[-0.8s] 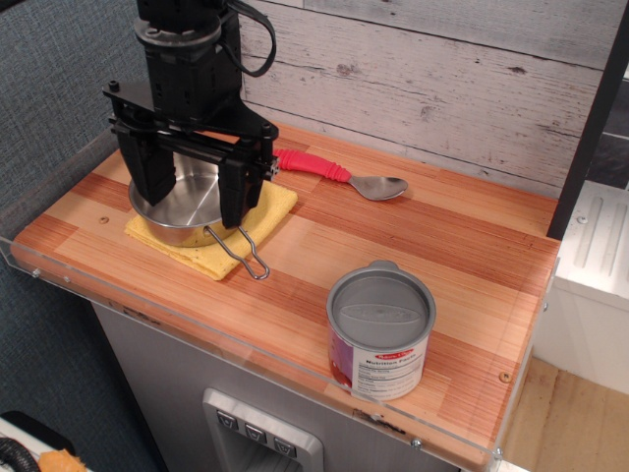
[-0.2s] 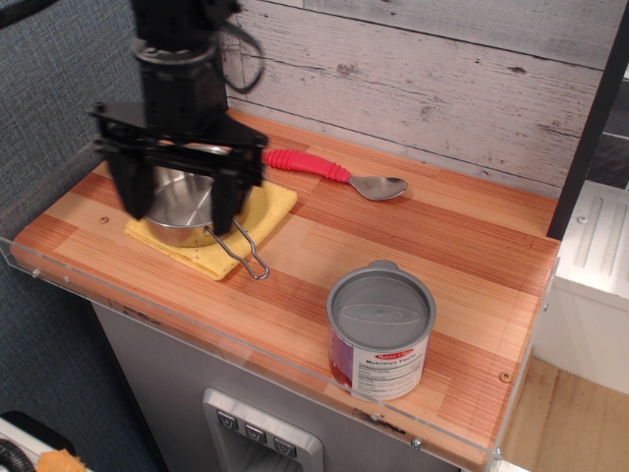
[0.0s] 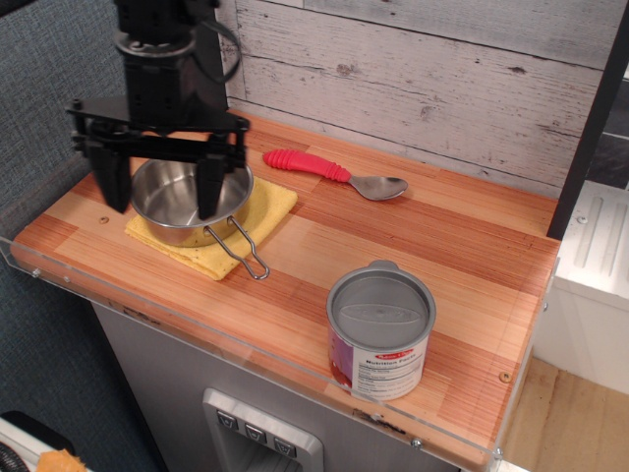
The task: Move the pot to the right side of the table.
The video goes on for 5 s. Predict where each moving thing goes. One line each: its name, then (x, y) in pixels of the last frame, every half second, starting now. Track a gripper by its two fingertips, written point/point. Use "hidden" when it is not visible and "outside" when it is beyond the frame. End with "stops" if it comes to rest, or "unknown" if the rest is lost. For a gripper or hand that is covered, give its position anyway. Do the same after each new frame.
steel pot with wire handle: (194, 200) (194, 200) (194, 200) (194, 200) (194, 201) (194, 189) (200, 154) (272, 109) (399, 137) (469, 174) (475, 204)
black robot gripper: (119, 210)/(206, 218) (99, 209)/(179, 204) (90, 214)/(165, 202) (107, 226)/(162, 215) (130, 233)/(152, 225) (129, 215)/(149, 209) (133, 180)/(152, 174) (203, 142)/(221, 134) (326, 166)/(345, 157) (397, 198)/(415, 191) (403, 224)/(422, 218)

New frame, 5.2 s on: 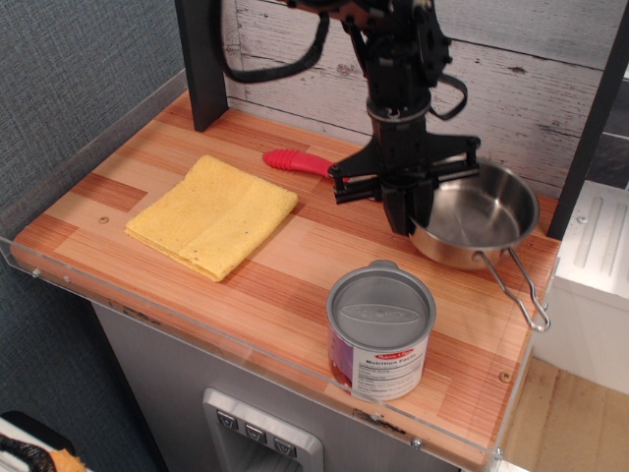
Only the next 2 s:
steel pot with wire handle: (475, 216) (480, 239) (479, 245) stops
black robot gripper: (403, 234)/(422, 228) (404, 245)/(429, 241) (395, 243)/(430, 240) (372, 222)/(437, 223) (348, 190)/(428, 194)

